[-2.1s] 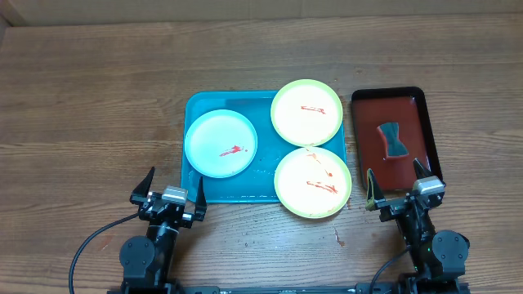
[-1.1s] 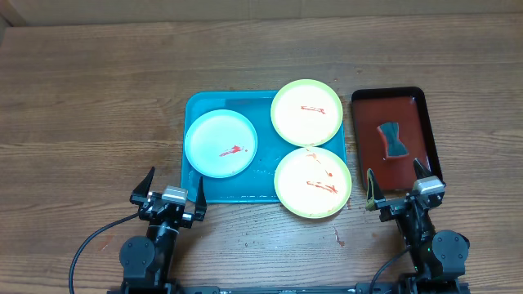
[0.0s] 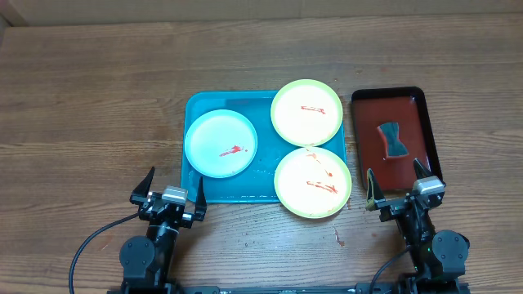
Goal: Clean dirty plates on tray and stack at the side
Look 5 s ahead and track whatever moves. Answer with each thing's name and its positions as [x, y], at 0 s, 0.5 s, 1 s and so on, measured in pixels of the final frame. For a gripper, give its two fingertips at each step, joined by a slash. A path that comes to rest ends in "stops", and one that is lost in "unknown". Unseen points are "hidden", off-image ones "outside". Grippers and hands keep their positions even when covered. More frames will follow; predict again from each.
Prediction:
light blue plate: [221, 144] [221, 144] [221, 144] [221, 144] [221, 144] [221, 144] [221, 144] [221, 144] [221, 143] [225, 140] [228, 137]
robot's left gripper: [155, 169]/[199, 177] [155, 169]/[199, 177] [160, 168]/[204, 178] [151, 135]/[197, 145] [172, 122]/[210, 127] [183, 135]/[203, 132] [181, 147]/[197, 143] [187, 150]/[201, 147] [183, 157]/[195, 154] [193, 156]/[196, 155] [191, 137]/[204, 134]
robot's right gripper: [370, 170]/[413, 161] [370, 170]/[414, 160] [369, 170]/[412, 158] [382, 145]/[430, 134] [364, 128]/[405, 125] [359, 136]/[390, 137] [386, 129]/[416, 138] [386, 128]/[417, 138] [387, 129]/[417, 139] [393, 126]/[417, 135] [390, 116]/[416, 124]

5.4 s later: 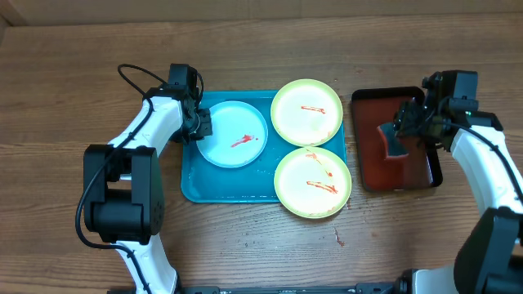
green and pink sponge: [393, 140] [393, 140] [393, 140] [395, 140] [395, 140] [391, 138] [371, 122] [351, 105] [261, 120] [257, 132] [254, 134]
robot's left gripper: [198, 135]/[198, 135] [199, 136]/[199, 136] [199, 136]/[199, 136] [199, 136]/[199, 136] [199, 136]/[199, 136] [199, 136]/[199, 136] [200, 136]/[201, 136] [208, 142]/[208, 142] [203, 143]/[203, 143] stops
robot's right gripper: [394, 120]/[419, 126] [389, 130]/[407, 131] [392, 141]/[401, 141] [392, 142]/[399, 142] [391, 141]/[399, 142] [393, 144]/[393, 144] [403, 116]/[404, 116] [347, 104]/[347, 104] [265, 121]/[265, 121] [258, 129]/[258, 129] [256, 129]/[256, 129]

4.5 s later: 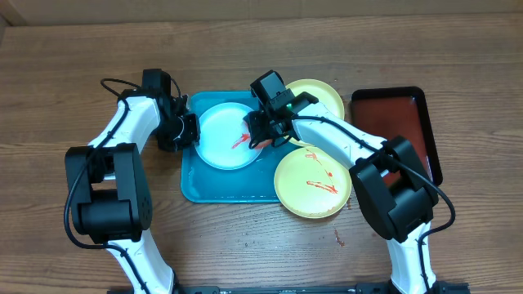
green and pink sponge: [257, 132] [254, 134] [236, 148] [229, 150] [239, 136] [219, 147] [249, 145] [240, 128] [235, 147] [243, 139] [238, 126]
robot's right gripper: [258, 129]/[258, 129] [256, 129]/[256, 129] [237, 143]/[237, 143] [237, 144]/[237, 144] [257, 125]/[257, 125] [221, 151]/[221, 151] [252, 145]/[252, 145] [238, 125]/[239, 125] [226, 160]/[226, 160] [254, 138]/[254, 138] [240, 119]/[240, 119]

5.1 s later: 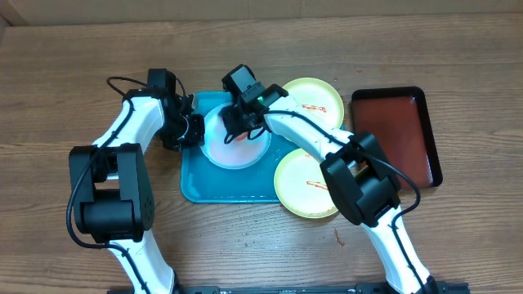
light blue plate: [235, 136] [236, 140] [239, 134] [233, 132] [236, 134] [238, 136] [241, 137] [221, 119] [202, 101] [195, 96] [194, 85]
green and pink sponge: [235, 125] [231, 156] [256, 138] [244, 120] [275, 110] [307, 99] [338, 89] [364, 98] [390, 107] stops
robot's left gripper: [203, 143]/[203, 143] [202, 144]/[202, 144] [205, 144]/[206, 143] [201, 144]/[201, 144] [197, 144]/[197, 144] [200, 139]/[200, 139] [209, 139]/[209, 139] [199, 135]/[199, 135] [162, 103]/[163, 103] [166, 101]/[166, 101] [183, 85]/[183, 85]
robot's right gripper: [232, 125]/[232, 125] [234, 159]/[235, 159] [265, 133]/[265, 133] [242, 118]/[243, 118] [225, 163]/[225, 163] [255, 136]/[255, 136] [347, 91]/[347, 91] [390, 104]/[390, 105] stops

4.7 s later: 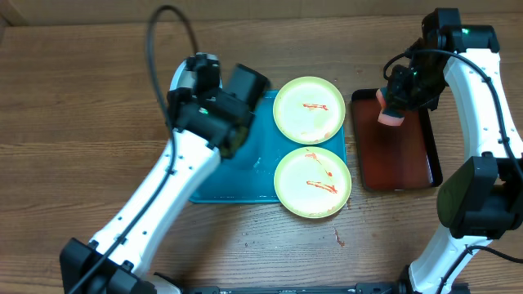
light blue plate: [192, 92] [195, 80] [206, 79] [206, 95] [151, 111] [119, 128] [131, 138] [144, 140] stops
robot's left gripper: [170, 96]/[171, 96] [178, 83]/[178, 83] [177, 82]/[178, 82] [183, 106]/[183, 106] [93, 124]/[94, 124] [97, 156]/[97, 156] [110, 170]/[110, 170] [113, 171]/[123, 163] [162, 103]/[180, 99] [251, 91]/[264, 89] [271, 106]/[282, 105]

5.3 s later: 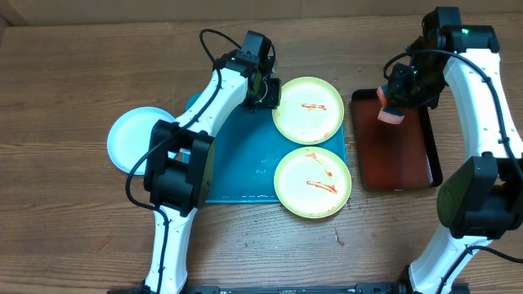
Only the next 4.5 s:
yellow plate: [308, 110] [305, 108] [263, 115] [251, 127] [253, 126] stops
green and pink sponge: [391, 105] [391, 105] [391, 105] [342, 90] [275, 108] [272, 120] [257, 120] [247, 135] [274, 120] [256, 114]
robot's left gripper: [268, 102]/[277, 102] [272, 103]/[272, 103] [232, 111]/[232, 111] [218, 122]/[218, 122] [220, 126]/[220, 126] [220, 126]/[220, 126] [217, 126]/[217, 126] [220, 125]/[220, 125] [222, 124]/[222, 124] [216, 125]/[216, 125]
robot's right gripper: [391, 103]/[392, 104] [391, 104]/[392, 104] [391, 104]/[392, 104] [351, 89]/[351, 89] [277, 107]/[277, 107] [273, 119]/[273, 119] [254, 121]/[254, 121] [244, 142]/[244, 142] [286, 117]/[286, 117] [251, 111]/[251, 111]

